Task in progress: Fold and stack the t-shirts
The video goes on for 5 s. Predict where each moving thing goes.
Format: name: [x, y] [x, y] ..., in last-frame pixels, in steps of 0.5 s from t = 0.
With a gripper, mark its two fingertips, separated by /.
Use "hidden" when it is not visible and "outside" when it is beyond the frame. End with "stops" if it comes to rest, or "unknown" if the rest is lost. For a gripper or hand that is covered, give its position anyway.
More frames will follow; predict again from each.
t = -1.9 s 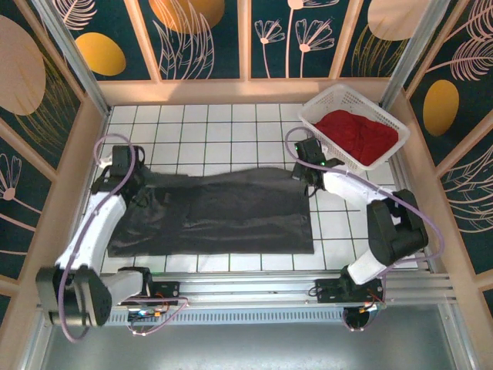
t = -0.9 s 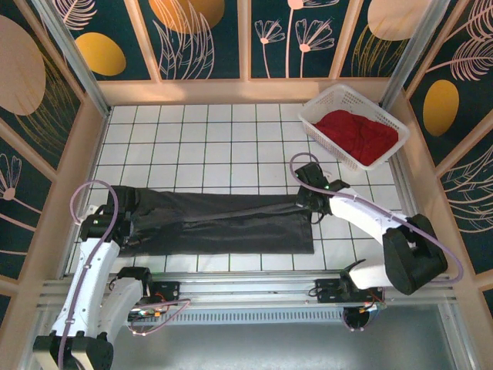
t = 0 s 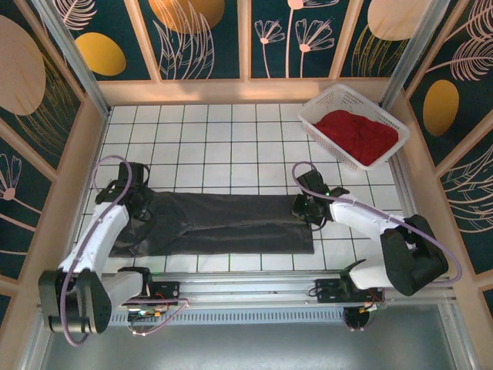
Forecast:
dark gray t-shirt: [213, 224] [213, 224] [213, 223] [220, 184] stops
robot's left gripper: [139, 206]/[143, 199] [154, 200]/[158, 194] [162, 204]/[166, 199] [165, 163]/[170, 157] [166, 182]/[174, 176] [174, 183]/[175, 182] [186, 192]/[186, 192] [197, 201]/[197, 201] [189, 207]/[196, 195] [166, 200]/[170, 183] [165, 215]/[165, 200]
robot's right gripper: [298, 213]/[299, 213] [299, 213]/[303, 215] [291, 205]/[296, 207] [290, 157]/[297, 160] [270, 159]/[279, 162] [267, 162]/[276, 165] [268, 165]/[277, 168] [270, 171]/[279, 174] [267, 173]/[276, 175] [244, 174]/[253, 177] [243, 177]/[251, 180]

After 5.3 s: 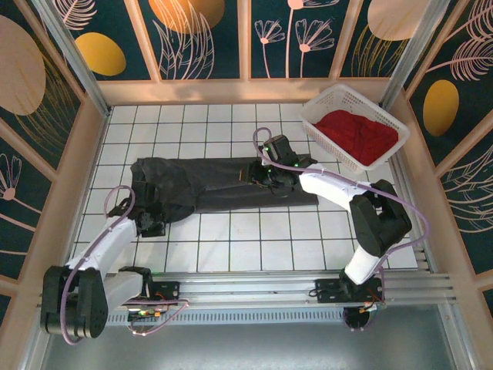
robot's left gripper: [162, 221]/[162, 220] [154, 223]/[154, 223] [140, 208]/[141, 199] [132, 165]/[137, 158] [141, 168]/[145, 163] [136, 169]/[141, 163] [141, 166]/[141, 166] [130, 165]/[130, 165] [132, 169]/[139, 159] [180, 210]/[185, 200] [183, 205]/[185, 198]
robot's right gripper: [242, 177]/[251, 180] [243, 180]/[251, 183] [249, 181]/[257, 184] [257, 169]/[265, 172] [262, 174]/[270, 178] [262, 174]/[270, 177] [263, 174]/[270, 177] [267, 174]/[272, 177] [264, 169]/[273, 172] [248, 164]/[257, 167] [250, 168]/[259, 171]

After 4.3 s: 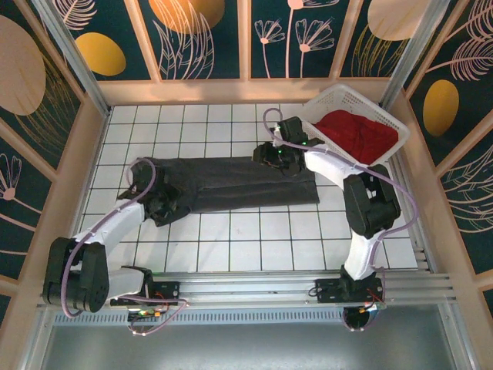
robot's left gripper: [174, 203]/[180, 192] [182, 205]/[185, 197] [183, 207]/[187, 197] [186, 200]/[186, 200] [198, 200]/[199, 200] [202, 212]/[208, 201] [152, 188]/[157, 179] [146, 196]/[154, 188] [150, 197]/[152, 195] [143, 185]/[143, 185] [139, 171]/[139, 171]
robot's right gripper: [255, 158]/[264, 161] [250, 169]/[259, 171] [250, 168]/[259, 170] [250, 168]/[259, 170] [250, 168]/[259, 170] [252, 173]/[261, 175] [275, 173]/[283, 177] [278, 180]/[286, 184] stops

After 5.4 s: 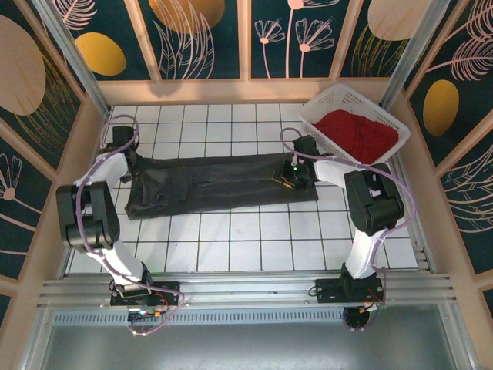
dark gray t-shirt: [218, 184] [219, 183] [228, 181] [241, 179] [247, 181] [247, 184] [247, 185] [248, 186] [249, 179] [249, 159] [250, 156]
robot's left gripper: [127, 175]/[136, 168] [158, 187]/[161, 183] [162, 179]/[167, 172] [211, 128]/[215, 123] [243, 124]/[250, 114] [214, 171]/[221, 164] [211, 247]/[222, 242] [213, 258]/[223, 254] [224, 241]/[224, 241] [227, 168]/[227, 168] [218, 163]/[229, 154]
robot's right gripper: [276, 178]/[284, 182] [284, 163]/[292, 166] [294, 167]/[301, 170] [262, 221]/[270, 223] [249, 225]/[260, 227] [269, 239]/[281, 240] [271, 244]/[271, 244] [272, 261]/[272, 261] [272, 234]/[272, 234] [275, 165]/[275, 165] [272, 148]/[286, 155]

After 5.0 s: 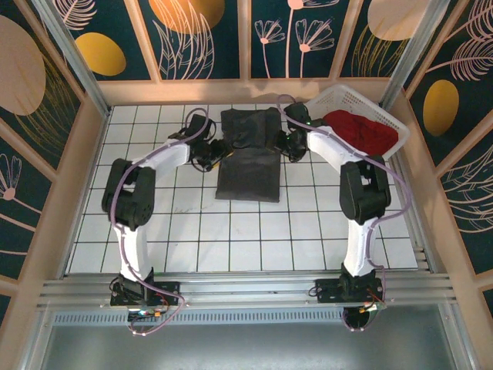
dark gray t-shirt: [250, 156] [250, 156] [250, 156] [244, 167] [250, 182] [250, 167] [251, 160] [251, 160] [251, 161] [242, 155] [212, 144]
robot's left gripper: [218, 163]/[229, 153] [211, 200]/[221, 189] [225, 193]/[226, 193] [225, 208]/[225, 208] [223, 211]/[223, 211] [221, 155]/[221, 154] [219, 147]/[229, 134] [234, 188]/[242, 175] [255, 191]/[261, 174] [265, 180]/[265, 180] [203, 160]/[203, 159]
robot's right gripper: [272, 148]/[286, 155] [278, 193]/[291, 200] [272, 193]/[279, 200] [277, 206]/[277, 206] [279, 213]/[279, 213] [278, 151]/[278, 152] [275, 121]/[289, 129] [290, 172]/[301, 181] [293, 180]/[302, 191] stops

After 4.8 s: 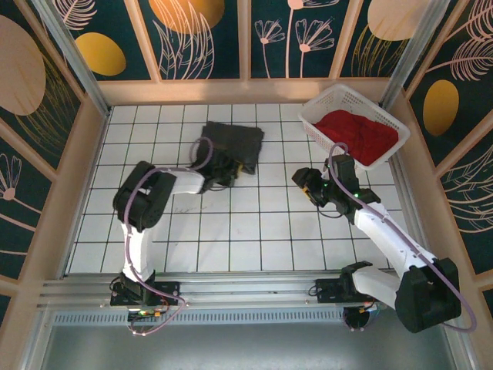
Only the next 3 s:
dark gray t-shirt: [230, 148] [184, 138] [147, 130] stops
robot's left gripper: [239, 168]/[239, 168] [164, 148]/[164, 148] [153, 154]/[162, 136] [136, 157]/[150, 137] [124, 187]/[148, 175] [126, 181]/[152, 172] [125, 171]/[151, 164]
robot's right gripper: [294, 178]/[303, 189] [285, 172]/[293, 182] [274, 152]/[286, 166] [330, 137]/[348, 155] [340, 180]/[366, 190] [337, 171]/[363, 178] [335, 165]/[361, 170]

